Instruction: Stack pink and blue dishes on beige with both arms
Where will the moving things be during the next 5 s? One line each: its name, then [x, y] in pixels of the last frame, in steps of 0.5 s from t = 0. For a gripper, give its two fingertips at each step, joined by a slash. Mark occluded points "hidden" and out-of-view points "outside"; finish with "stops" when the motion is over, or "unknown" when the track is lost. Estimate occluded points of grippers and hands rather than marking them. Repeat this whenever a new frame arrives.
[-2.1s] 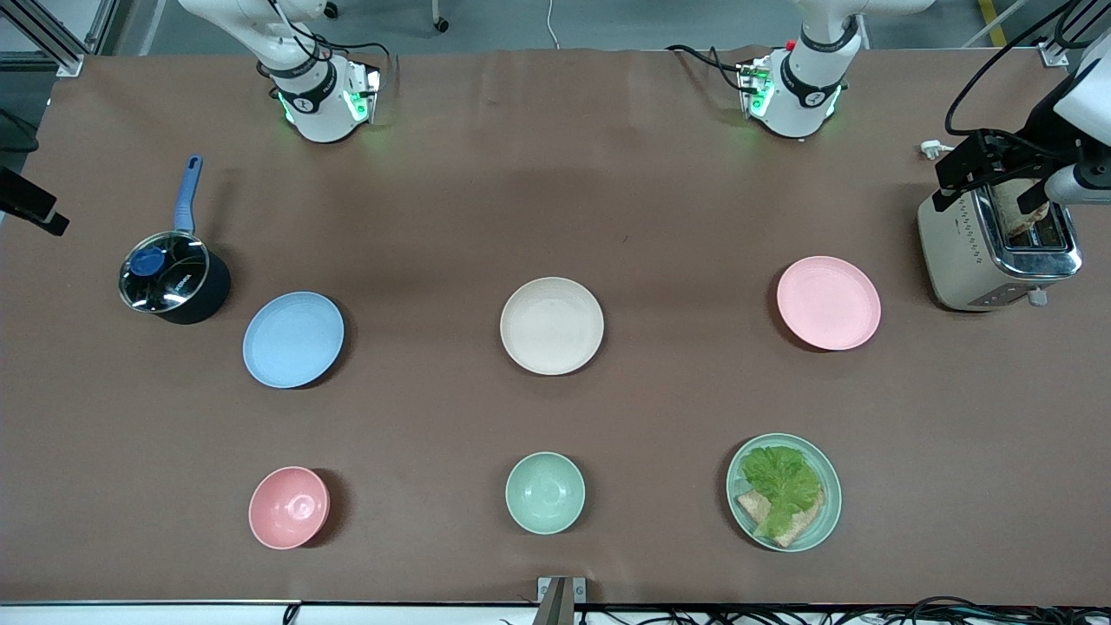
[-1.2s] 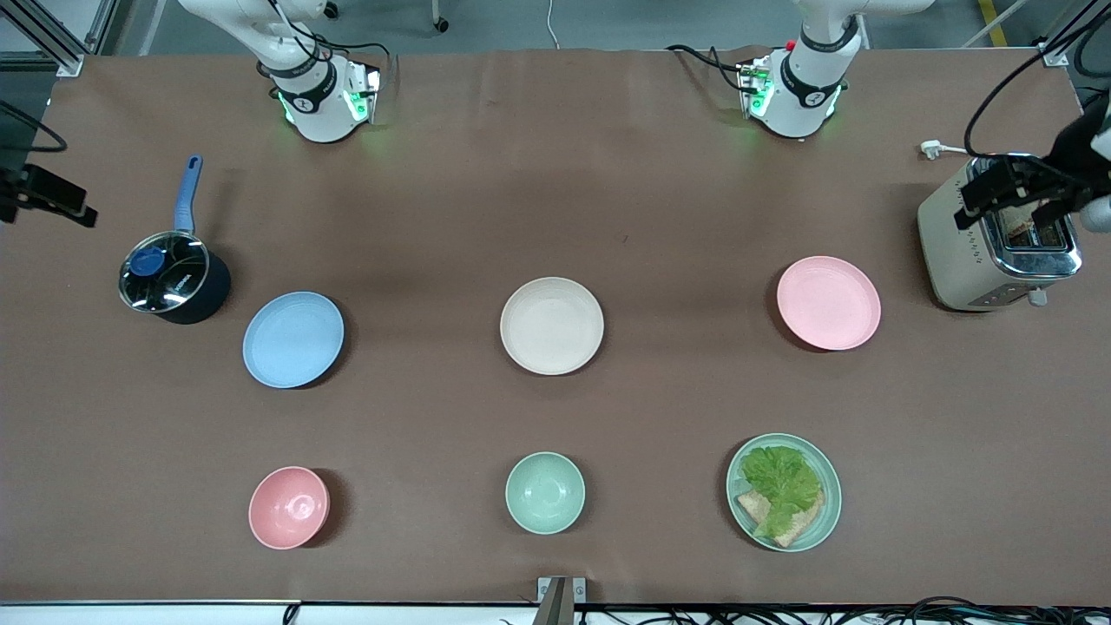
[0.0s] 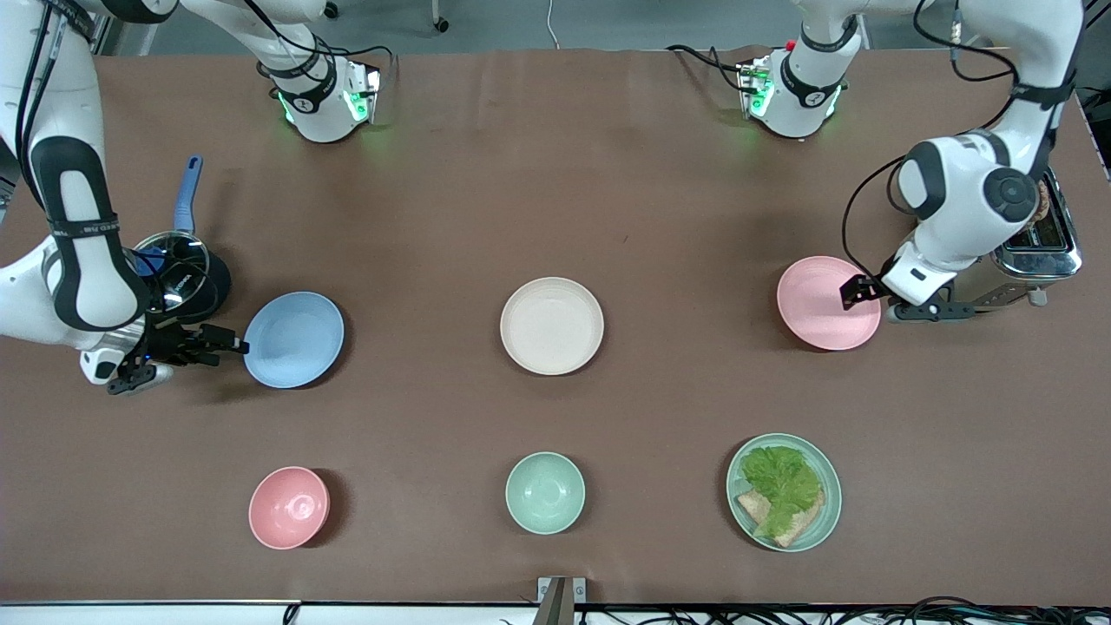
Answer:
blue plate: [293, 339] [293, 339] [292, 340] [242, 339] [250, 342] [280, 346] [309, 350] [358, 344] [407, 336] [455, 329] [489, 320]
pink plate: [828, 302] [828, 302] [828, 302] [821, 306] [766, 312] [698, 318] [629, 324] [601, 325] [575, 325] [552, 325] [552, 325]
robot's left gripper: [847, 306]/[889, 305] [868, 301]/[905, 302] [863, 304]/[887, 304] [861, 309]/[866, 309] [865, 320]/[867, 320] [791, 328]/[793, 329] [678, 327]/[681, 327] [604, 320]/[606, 321] [594, 325]/[596, 325] [590, 326]/[600, 327] [584, 326]/[621, 331]
robot's right gripper: [217, 360]/[245, 349] [240, 349]/[256, 343] [253, 346]/[254, 345] [201, 344]/[202, 343] [161, 349]/[162, 349] [192, 349]/[194, 349] [255, 351]/[257, 351] [345, 351]/[347, 351] [406, 329]/[408, 329] [403, 326]/[405, 326] [441, 317]/[443, 317]

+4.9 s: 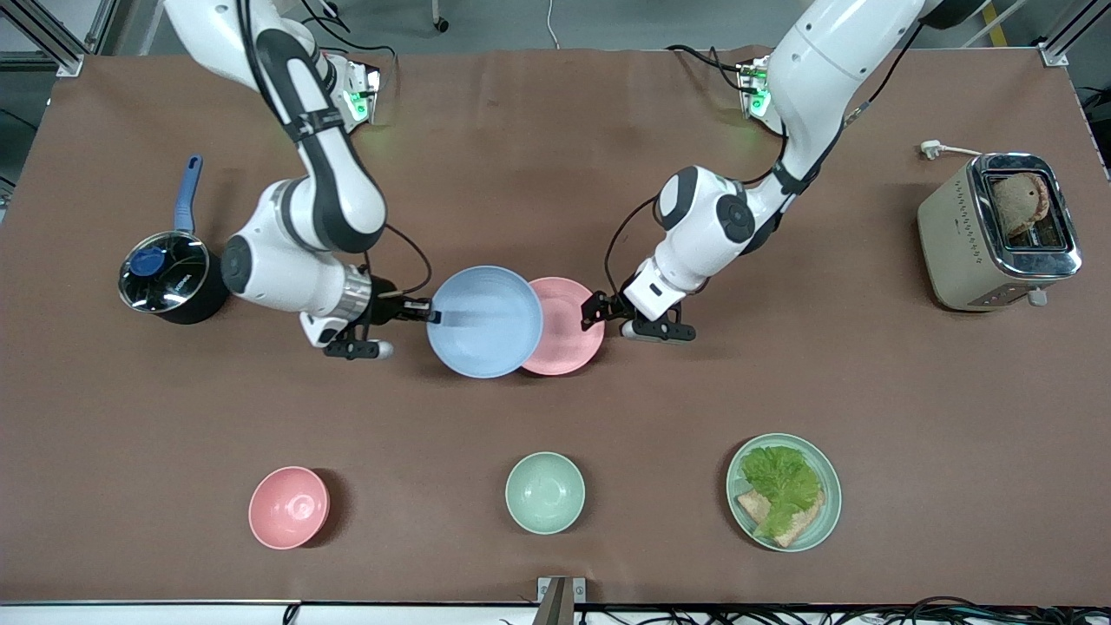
blue plate: [484, 321] [526, 311] [539, 316] [545, 322] stops
robot's left gripper: [583, 327]/[618, 332] [628, 312]/[671, 320] [716, 296]/[765, 305] [836, 284]/[898, 288] [916, 234]/[992, 236] [944, 173]/[1026, 174] [961, 162]/[1045, 162] [963, 167]/[1046, 166] [954, 171]/[1036, 171] [943, 178]/[1023, 180] [945, 180]/[1025, 181]
robot's right gripper: [436, 318]/[438, 318] [476, 309]/[479, 309] [493, 311]/[495, 311] [498, 316]/[500, 316] [501, 319]/[510, 319] [437, 332]/[472, 333] [307, 339]/[352, 342] [156, 298]/[214, 310] [38, 235]/[103, 248] [29, 214]/[91, 230] [23, 198]/[87, 213]

